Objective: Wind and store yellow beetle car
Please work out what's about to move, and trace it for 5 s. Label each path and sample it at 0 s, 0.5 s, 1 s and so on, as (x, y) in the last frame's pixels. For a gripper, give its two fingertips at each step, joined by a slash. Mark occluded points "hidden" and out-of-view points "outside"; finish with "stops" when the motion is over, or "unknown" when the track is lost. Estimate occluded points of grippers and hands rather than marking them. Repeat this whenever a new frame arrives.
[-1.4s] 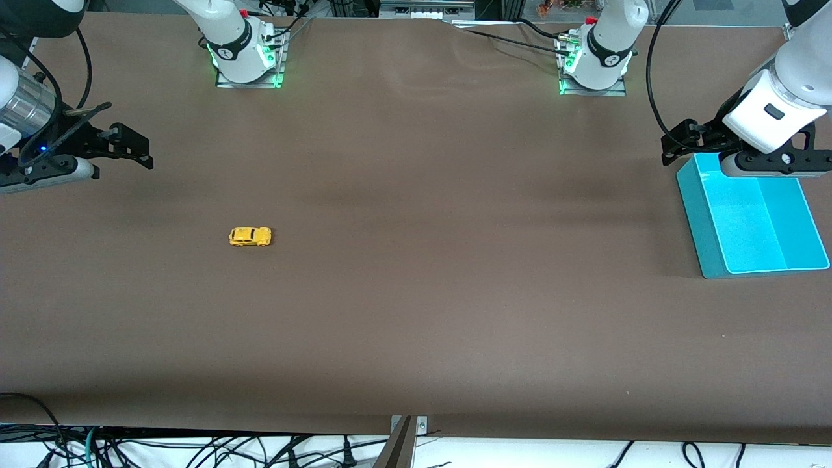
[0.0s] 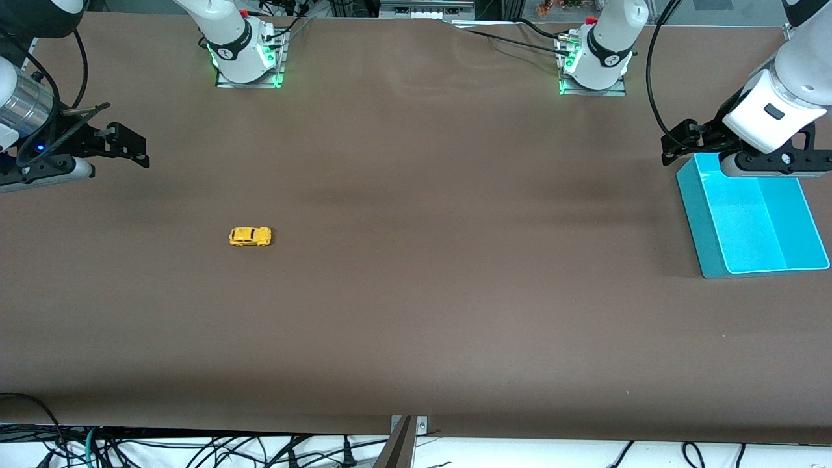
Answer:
robot's right gripper: (95, 172)/(145, 163) (95, 170)/(145, 162) (92, 170)/(142, 162) (95, 167)/(145, 159) (97, 166)/(146, 158) (98, 165)/(147, 157) (98, 165)/(148, 157) (104, 164)/(153, 156) (150, 166)/(193, 150) (186, 198)/(212, 167) (216, 228)/(227, 193)

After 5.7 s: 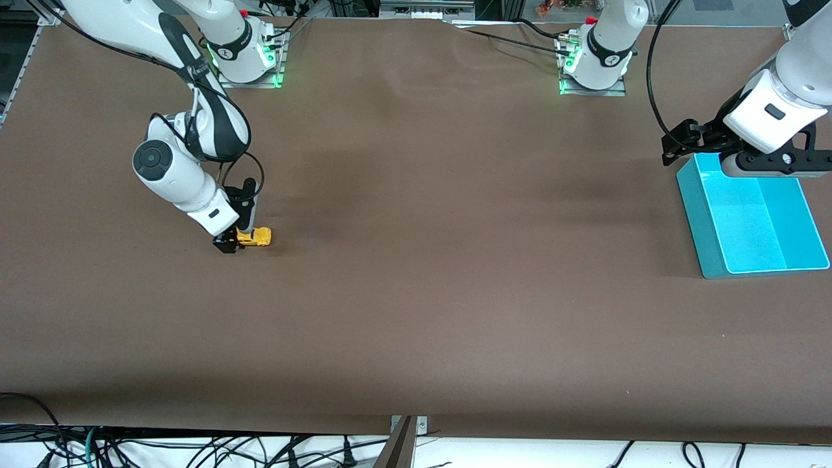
yellow toy beetle car: (251, 237) (251, 236) (251, 235) (265, 232) (286, 224) (298, 221) (271, 224) (224, 227) (223, 227) (306, 225) (448, 222)
robot's right gripper: (240, 246)/(245, 214) (245, 250)/(250, 219) (247, 243)/(250, 226) (261, 239)/(263, 225) (288, 229)/(290, 214) (299, 229)/(300, 214) (273, 231)/(274, 216) (215, 235)/(216, 221) (214, 237)/(216, 216) (222, 245)/(223, 213) (190, 250)/(196, 214)

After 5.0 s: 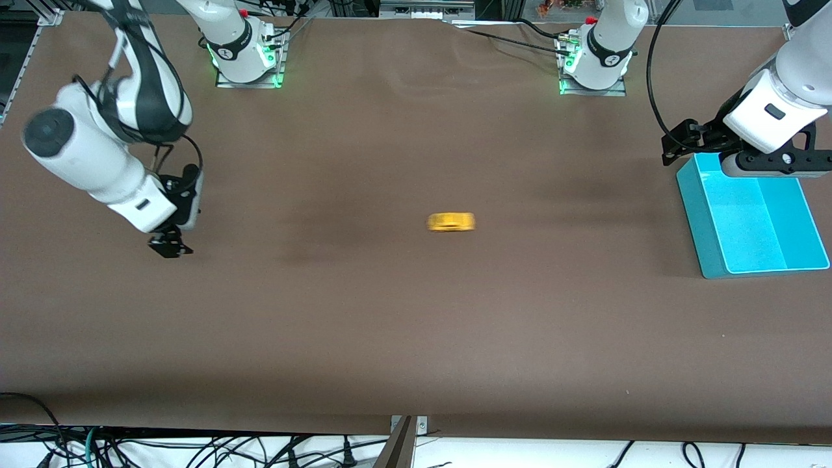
yellow toy beetle car: (451, 222) (637, 216) (658, 213) stops
robot's left gripper: (667, 160)/(718, 160) (667, 160)/(718, 160) (667, 160)/(718, 160) (666, 158)/(718, 161) (681, 158)/(726, 179) (704, 157)/(740, 189) (697, 164)/(716, 202) (679, 179)/(686, 215) (664, 190)/(664, 222) (663, 198)/(662, 229) (662, 206)/(661, 225)
robot's right gripper: (188, 250)/(195, 214) (145, 220)/(174, 184) (127, 197)/(174, 181) (124, 182)/(171, 174) (123, 180)/(171, 173) (121, 180)/(169, 174) (99, 179)/(148, 174) (79, 178)/(128, 175) (82, 173)/(131, 169) stops

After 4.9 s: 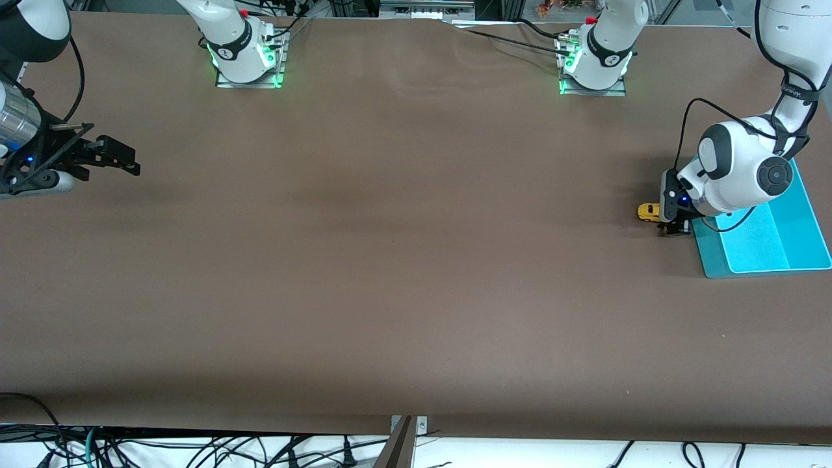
yellow toy beetle car: (658, 213) (660, 208) (669, 203) (731, 194) (759, 197) (738, 204) (734, 205) (734, 205) (734, 205) (734, 205) hidden
robot's left gripper: (664, 201)/(663, 227) (660, 206)/(660, 222) (670, 197)/(668, 215) (739, 183)/(738, 204) (773, 185)/(773, 204) (739, 196)/(739, 213) (756, 183)/(756, 216) (796, 169)/(803, 208) (756, 176)/(778, 214) (705, 180)/(738, 212) (679, 181)/(721, 209)

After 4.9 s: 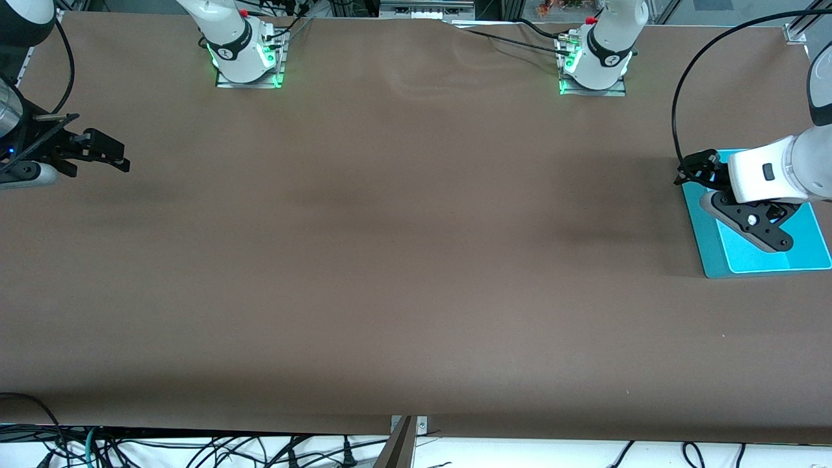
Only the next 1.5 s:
robot's left gripper: (681, 180)/(721, 208) (664, 185)/(713, 190) (674, 174)/(723, 172) (674, 168)/(723, 169)

